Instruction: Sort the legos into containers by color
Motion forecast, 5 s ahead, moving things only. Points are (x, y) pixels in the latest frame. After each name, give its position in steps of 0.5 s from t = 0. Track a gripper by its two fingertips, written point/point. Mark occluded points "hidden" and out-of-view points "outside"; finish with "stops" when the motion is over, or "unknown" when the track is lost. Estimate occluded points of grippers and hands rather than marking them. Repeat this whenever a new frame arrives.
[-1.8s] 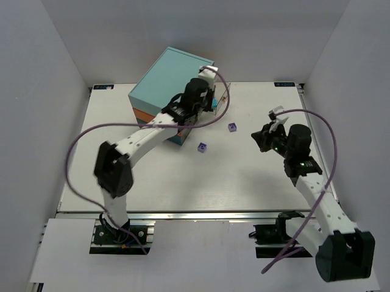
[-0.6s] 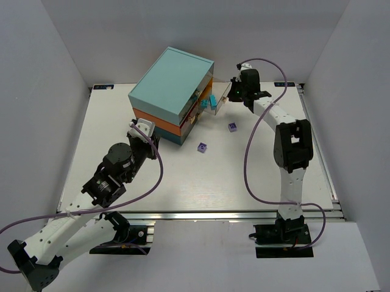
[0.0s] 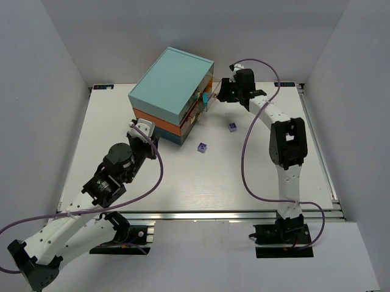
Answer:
small clear drawer with gold knob: (207, 93) (199, 90) stops
wide clear drawer with gold knob: (188, 113) (188, 113) (188, 113) (188, 113) (188, 113) (188, 113) (189, 114) (201, 119) (205, 121) stops
robot's left gripper: (154, 131)/(159, 133) (153, 131)/(158, 133) (153, 131)/(158, 133) (152, 131)/(158, 133) (152, 131)/(158, 133) (152, 131)/(157, 133) (152, 131)/(157, 133) (152, 130)/(157, 132) (156, 133)/(163, 136) (161, 135)/(169, 139) (160, 134)/(168, 139)
robot's right gripper: (217, 97)/(224, 97) (206, 98)/(217, 97) (209, 115)/(214, 114) (201, 115)/(207, 114) (197, 115)/(203, 114) (197, 115)/(200, 116) (201, 116)/(202, 116) (211, 120)/(212, 120) (213, 127)/(221, 126) (213, 147)/(220, 136) (207, 158)/(213, 144)

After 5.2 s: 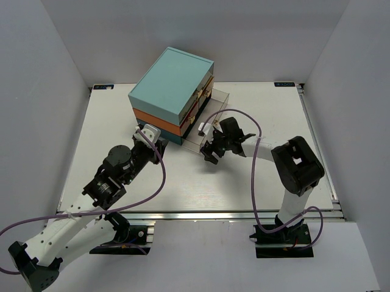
purple lego brick: hidden hidden (207, 148) (199, 131) (203, 134) stops
purple lego brick: hidden hidden hidden hidden (232, 127) hidden hidden hidden hidden (200, 121) (200, 121)
robot's right gripper: (205, 159)/(211, 145) (205, 153)/(207, 148) (208, 152)/(210, 146) (197, 135)/(201, 126) (215, 122)/(219, 119) (226, 125)/(239, 118) (231, 128)/(238, 125) (228, 124)/(233, 121) (200, 117)/(209, 109) (220, 118)/(220, 118) (221, 124)/(221, 124)

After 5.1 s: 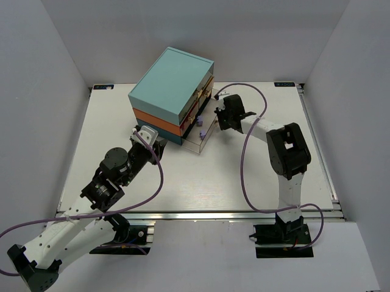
wide clear drawer with gold knob: (205, 121) (199, 118) (193, 115) (190, 114) (190, 114) (190, 114) (190, 114) (189, 114) (189, 113) (189, 114) (193, 115)
purple lego brick: (203, 134) hidden hidden hidden hidden hidden hidden hidden hidden hidden (191, 128)
robot's right gripper: (220, 124)/(220, 124) (205, 118)/(212, 116) (198, 119)/(206, 117) (195, 119)/(203, 117) (194, 118)/(201, 117) (192, 112)/(201, 111) (201, 121)/(209, 119) (201, 113)/(207, 112) (199, 112)/(207, 111) (203, 114)/(212, 113) (212, 121)/(223, 119)

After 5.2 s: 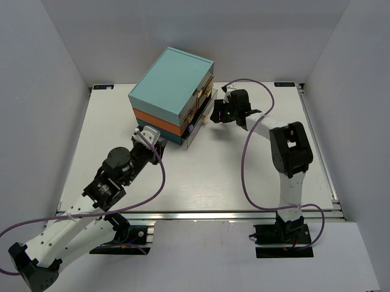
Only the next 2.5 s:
robot's left gripper: (158, 134)/(167, 139) (158, 134)/(167, 139) (159, 134)/(167, 140) (158, 134)/(168, 140) (155, 132)/(174, 144) (162, 135)/(180, 148)
robot's right gripper: (211, 118)/(220, 117) (209, 116)/(215, 116) (201, 114)/(210, 115) (209, 127)/(222, 126) (230, 131)/(246, 125) (247, 153)/(265, 147)

